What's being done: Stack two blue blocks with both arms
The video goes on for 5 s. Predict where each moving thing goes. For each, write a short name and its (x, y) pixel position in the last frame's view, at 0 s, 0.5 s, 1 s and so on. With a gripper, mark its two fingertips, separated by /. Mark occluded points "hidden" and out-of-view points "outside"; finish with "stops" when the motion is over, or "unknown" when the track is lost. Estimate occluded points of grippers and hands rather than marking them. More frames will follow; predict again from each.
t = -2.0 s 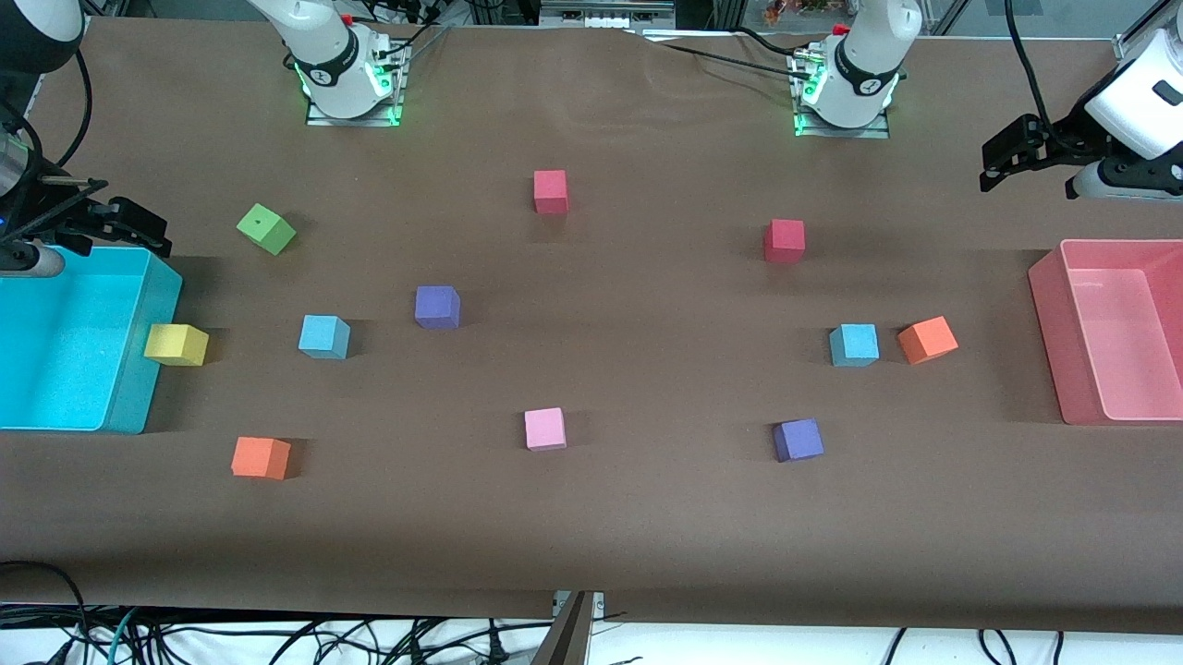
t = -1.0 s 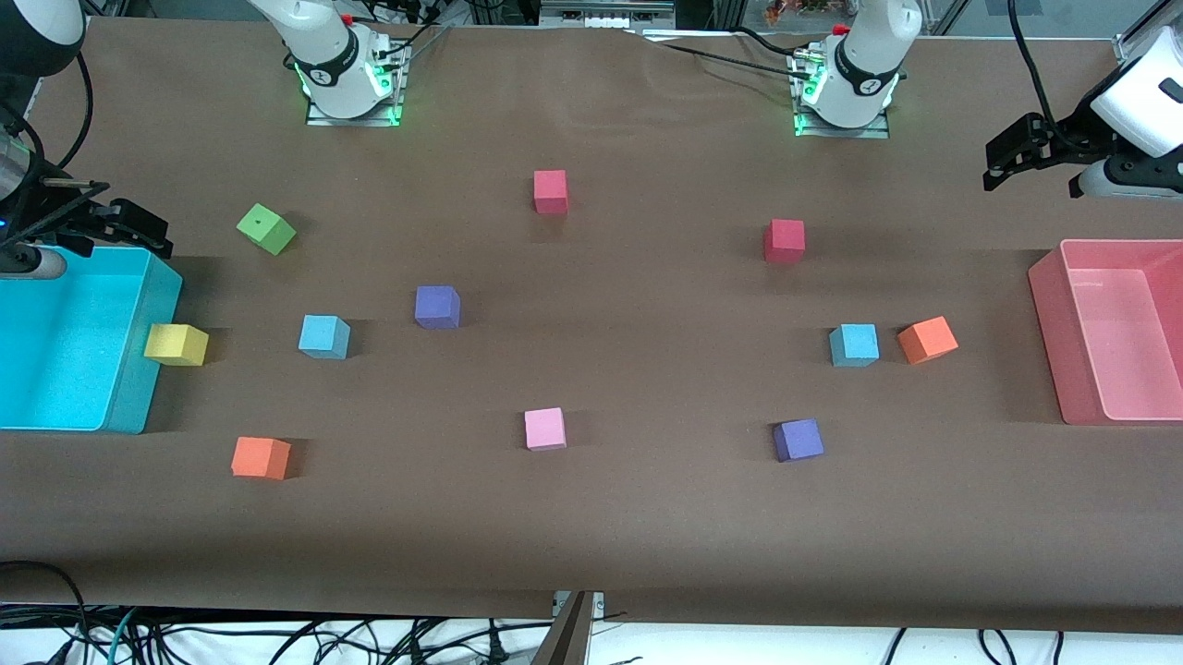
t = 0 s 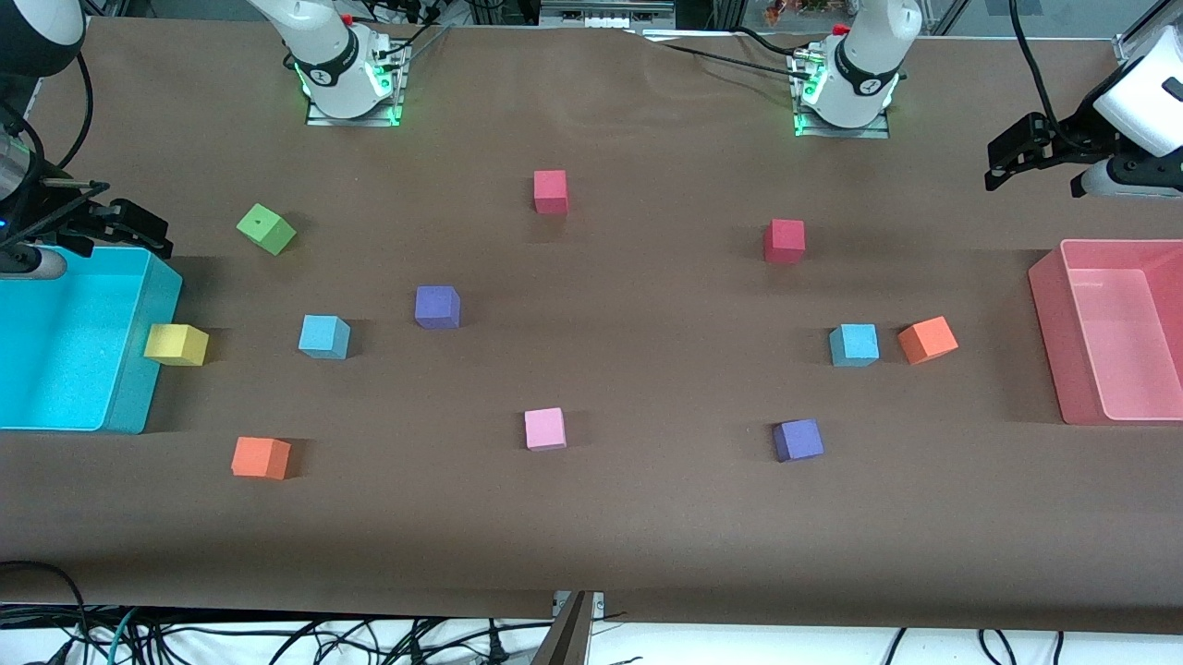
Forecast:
light blue block: (323, 336) (323, 336) (323, 336) (323, 336) (323, 336) (323, 336) (323, 336) (323, 338) (319, 343) (384, 345) (507, 330)
robot's right gripper: (94, 251)/(167, 252) (94, 251)/(167, 252) (94, 251)/(167, 252) (104, 254)/(175, 255) (203, 300)/(264, 295) (260, 334)/(314, 329) (283, 333)/(333, 329) (298, 335)/(344, 332) (305, 336)/(334, 334) (355, 342)/(386, 340) (497, 317)/(527, 319)

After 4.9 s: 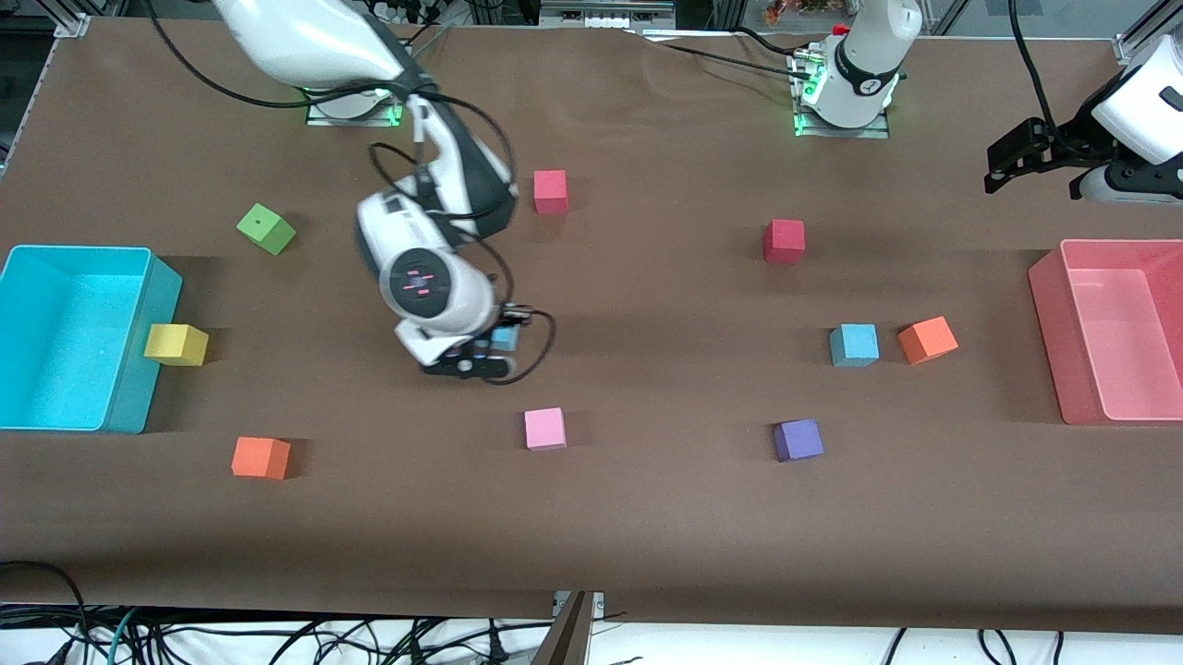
light blue block: (495, 332) (571, 316) (606, 303) (613, 298) stops
robot's left gripper: (990, 185)/(1068, 190) (998, 192)/(1075, 195) (996, 195)/(1074, 198) (993, 202)/(1069, 205) (993, 203)/(1069, 206) (987, 215)/(1061, 218) (982, 224)/(1056, 227) (919, 294)/(981, 297) (883, 319)/(940, 323) (850, 331)/(900, 335) (840, 341)/(889, 345)
robot's right gripper: (477, 321)/(507, 322) (569, 305)/(596, 307) (591, 297)/(618, 298) (595, 292)/(623, 292) (589, 296)/(635, 295) (582, 305)/(629, 301) (550, 306)/(602, 299) (534, 331)/(583, 309) (558, 343)/(596, 307) (560, 320)/(588, 279) (570, 313)/(588, 269)

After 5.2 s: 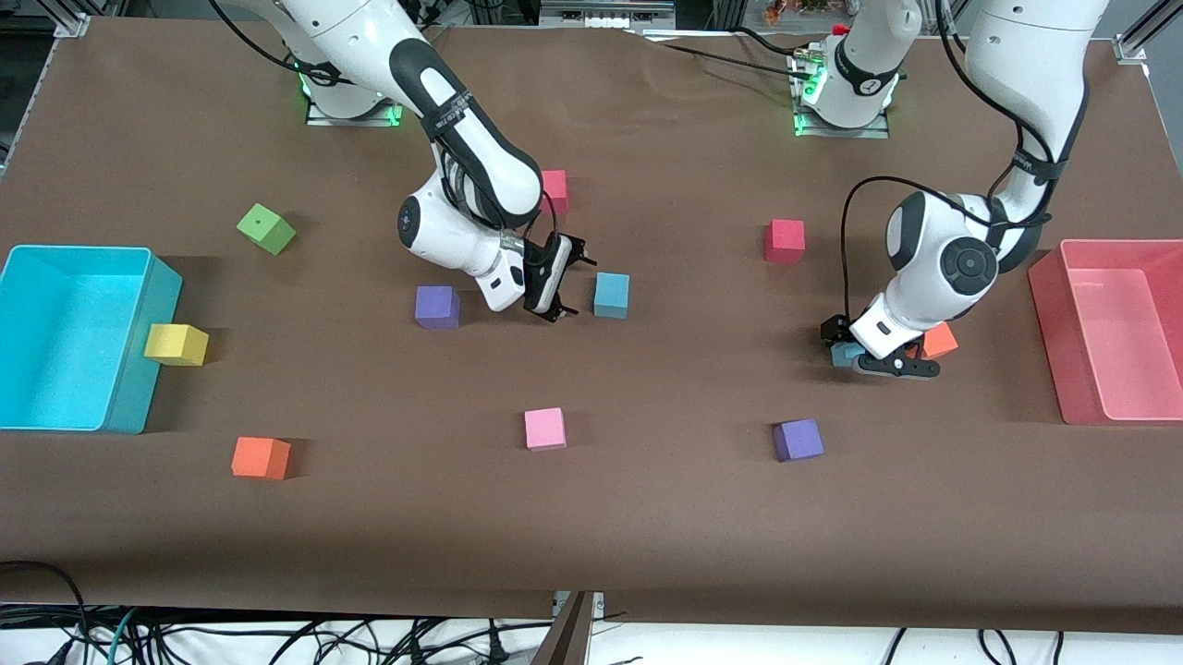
light blue block: (854, 344) (849, 344) (796, 327) (732, 307) (668, 286) hidden hidden hidden hidden hidden hidden
robot's left gripper: (829, 343)/(877, 348) (834, 346)/(864, 349) (847, 349)/(876, 353) (755, 313)/(786, 314) (649, 281)/(679, 280) (616, 278)/(644, 278) (602, 281)/(630, 279) stops

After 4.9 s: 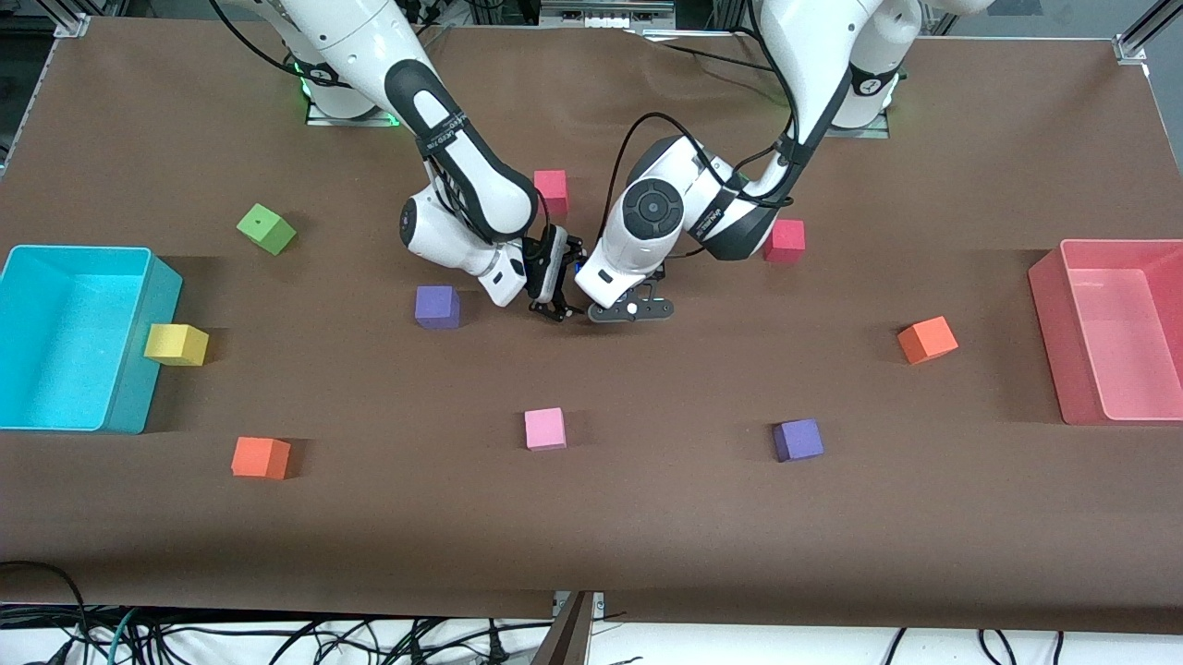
robot's left gripper: (598, 284)/(626, 283) (590, 285)/(634, 284) (586, 288)/(636, 286) (605, 306)/(656, 302) (683, 324)/(736, 315) (805, 308)/(863, 298) (923, 267)/(991, 260) (941, 250)/(1012, 242) (941, 249)/(1012, 241) (939, 244)/(1010, 237) (948, 234)/(1019, 225)
robot's right gripper: (580, 311)/(591, 266) (580, 311)/(591, 266) (580, 311)/(591, 266) (580, 310)/(591, 266) (569, 310)/(581, 265) (553, 300)/(568, 253) (517, 299)/(542, 253) (421, 309)/(455, 265) (253, 279)/(312, 262) (83, 223)/(155, 222) (52, 209)/(128, 211)

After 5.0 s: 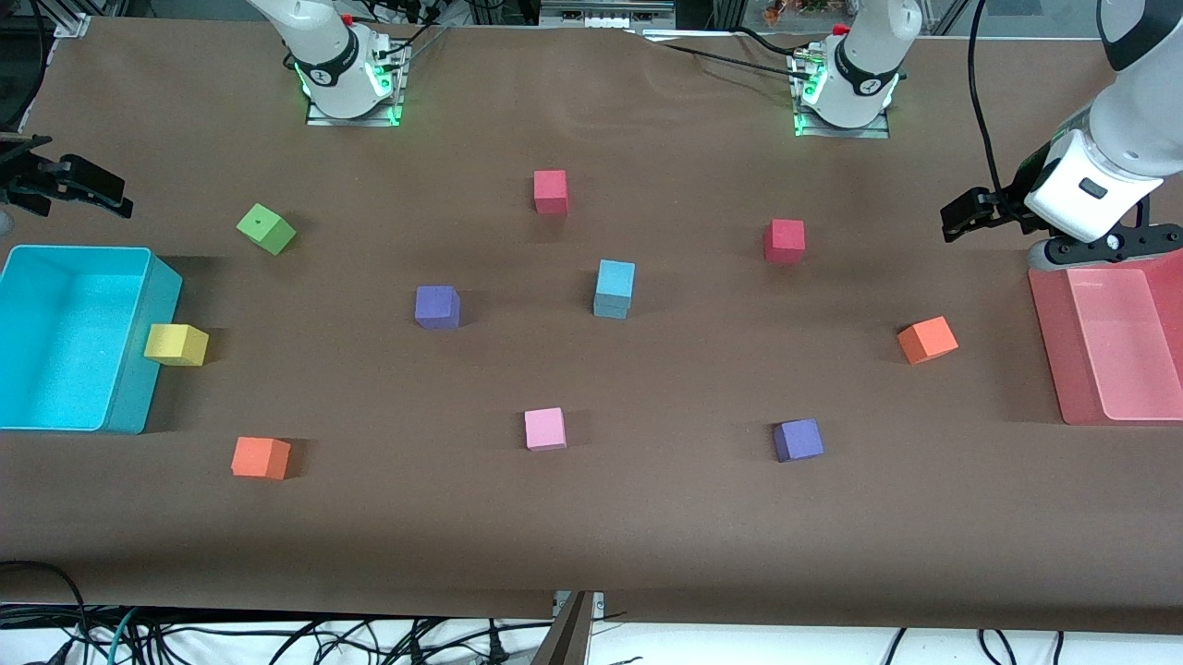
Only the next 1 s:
robot's right gripper: (52, 209)/(128, 211) (71, 230)/(144, 231) (75, 231)/(147, 232)

